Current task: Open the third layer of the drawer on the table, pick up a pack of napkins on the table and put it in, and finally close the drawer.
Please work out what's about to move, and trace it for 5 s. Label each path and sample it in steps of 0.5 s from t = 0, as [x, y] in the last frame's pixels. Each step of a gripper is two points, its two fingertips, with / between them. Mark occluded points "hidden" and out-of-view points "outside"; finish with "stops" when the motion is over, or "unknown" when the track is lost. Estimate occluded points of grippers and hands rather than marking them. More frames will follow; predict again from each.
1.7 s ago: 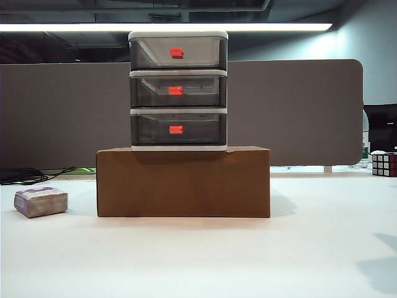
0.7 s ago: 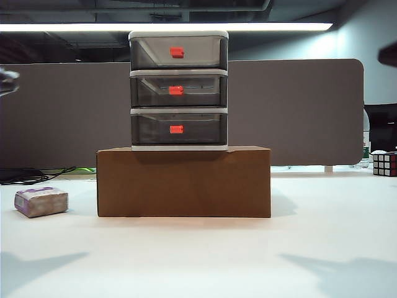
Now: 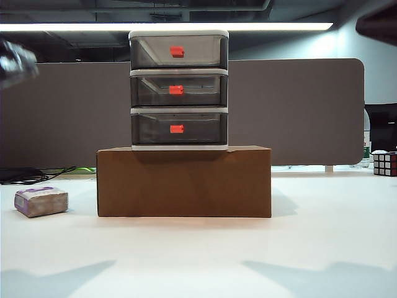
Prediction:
robot's left gripper: [27, 67]/[30, 63] [149, 119]/[159, 118] [163, 123]/[183, 120] [140, 138]/[183, 134] [156, 131]/[194, 124] [160, 131]/[195, 129] [163, 134]/[191, 133] [165, 130]/[191, 128] [159, 128]/[186, 126] [165, 129]/[192, 127] [176, 128]/[181, 128]
robot's right gripper: [362, 28]/[362, 28] [314, 37]/[314, 37] [252, 89]/[252, 89] [251, 84]/[251, 84] [251, 84]/[251, 84] [251, 84]/[251, 84] [251, 85]/[251, 85] [252, 88]/[252, 88] stops

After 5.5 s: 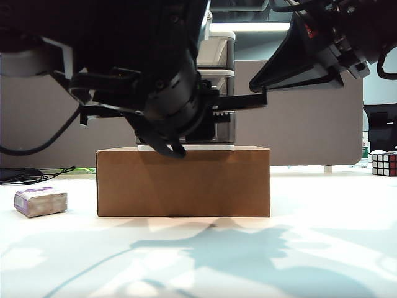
translucent third drawer with red handle: [185, 129] [189, 128] [192, 128] [192, 128] [192, 127] [191, 128] [188, 128] [187, 129] [188, 129] [192, 128] [194, 128]
three-tier plastic drawer cabinet: [185, 91] [188, 89] [190, 88] [190, 88] [191, 88] [190, 88] [188, 89] [187, 90] [188, 90] [192, 90] [194, 90]
robot's left gripper: [183, 126]/[188, 126] [190, 129]/[195, 129] [187, 137]/[192, 137] [188, 136]/[193, 136] [184, 132]/[210, 128] [183, 128]/[207, 124] [178, 129]/[202, 125] [175, 130]/[198, 125] [188, 128]/[191, 127] [189, 129]/[194, 129] [185, 133]/[206, 130]
robot's right gripper: [252, 88]/[252, 88] [249, 83]/[249, 83] [219, 64]/[219, 64] [225, 51]/[225, 51] [224, 50]/[224, 50] [223, 50]/[223, 50] [223, 50]/[223, 50] [223, 50]/[223, 50] [223, 50]/[223, 50] [223, 49]/[223, 49] [223, 45]/[223, 45]

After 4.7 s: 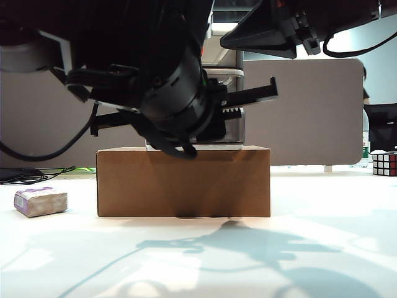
translucent third drawer with red handle: [195, 128] [193, 129] [193, 129] [185, 129] [185, 129] [185, 129] [192, 129] [203, 128] [207, 128] [201, 126] [201, 126]
three-tier plastic drawer cabinet: [194, 90] [193, 90] [193, 90] [185, 91] [185, 91] [185, 91] [190, 91] [191, 90] [193, 87] stops
robot's left gripper: [195, 130]/[200, 129] [185, 135]/[201, 133] [187, 139]/[207, 134] [176, 137]/[195, 132] [179, 136]/[197, 131] [185, 134]/[189, 133] [194, 133]/[199, 132] [209, 135]/[215, 133] [211, 137]/[217, 136] [189, 124]/[235, 114] outside/[20, 36]
robot's right gripper: [223, 44]/[223, 44] [223, 48]/[223, 48] [223, 48]/[223, 48] [223, 49]/[223, 49] [222, 49]/[222, 49] [222, 50]/[222, 50] [220, 54]/[220, 54] [218, 59]/[218, 59] [218, 59]/[218, 59] [218, 56]/[218, 56] [217, 60]/[217, 60]

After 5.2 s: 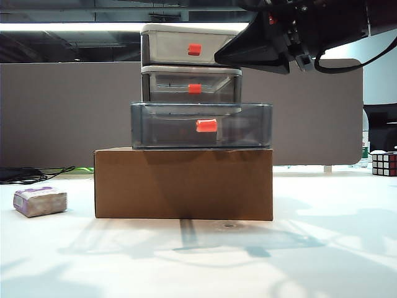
purple and white napkin pack: [41, 202] [41, 202] [41, 202] [41, 202] [41, 202] [41, 202] [40, 201] [39, 201] [51, 200] [71, 200] [71, 200]
robot's left gripper: outside outside outside [25, 52]/[58, 47] [8, 132]/[35, 112] [17, 172]/[35, 177] [20, 192]/[39, 203] [21, 194]/[40, 207] [43, 203]/[65, 210] [65, 196]/[89, 209] [68, 201]/[91, 211]
robot's right gripper: [217, 60]/[217, 60] [214, 57]/[214, 57] [212, 57]/[212, 57] [210, 63]/[210, 63] [210, 64]/[210, 64] [210, 71]/[210, 71] [211, 82]/[211, 82] [213, 89]/[213, 89] stops

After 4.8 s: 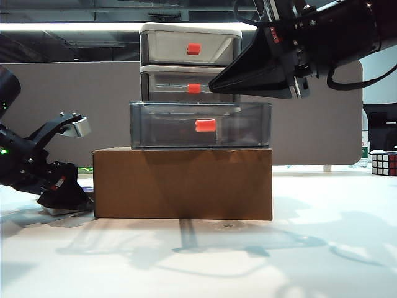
purple and white napkin pack: [71, 201] [66, 183] [52, 141] [90, 68] [187, 63] [214, 76] [218, 108] [221, 122] [223, 127] [216, 128] [213, 129]
translucent third drawer with red handle: [201, 126] [201, 126] [201, 126] [201, 126] [201, 126] [217, 127] [217, 127] [217, 127] [217, 127] [209, 127] [206, 128]
three-tier plastic drawer cabinet: [191, 87] [191, 87] [191, 87] [191, 87] [191, 87] [200, 88] [200, 88] [200, 88] [200, 88] [198, 90] [197, 92]
robot's left gripper: [68, 197]/[92, 209] [75, 204]/[85, 208] [55, 151]/[66, 155] [71, 79]/[78, 76] [192, 77]/[204, 71] [216, 87]/[229, 83] [207, 103]/[229, 97] [197, 69]/[221, 53] [187, 57]/[189, 53] [201, 121]/[204, 120] [194, 131]/[197, 131]
robot's right gripper: [212, 88]/[212, 88] [212, 89]/[212, 89] [212, 85]/[212, 85] [216, 58]/[216, 58] [219, 33]/[219, 33] [226, 21]/[226, 21] [232, 12]/[232, 12] [232, 12]/[232, 12] [198, 3]/[198, 3] [190, 15]/[190, 15] [200, 25]/[200, 25]

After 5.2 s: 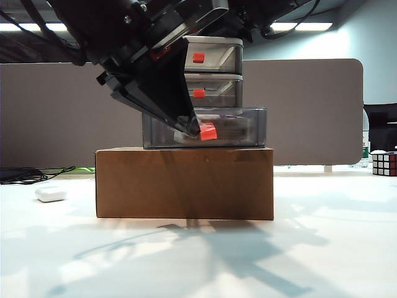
purple and white napkin pack: [212, 129] [206, 130] [203, 129] [200, 130] stops
robot's left gripper: [194, 132]/[197, 132] [186, 132]/[189, 132] [179, 131]/[182, 132] [189, 142]/[191, 143] [186, 125]/[189, 126] [121, 15]/[124, 16] [17, 16]/[20, 15] [7, 56]/[10, 55] [13, 98]/[16, 98] outside outside
robot's right gripper: [197, 41]/[197, 41] [200, 47]/[200, 47] [200, 47]/[200, 47] [200, 47]/[200, 47] [200, 47]/[200, 47] outside outside [377, 38]/[377, 38] [382, 77]/[382, 77] outside outside

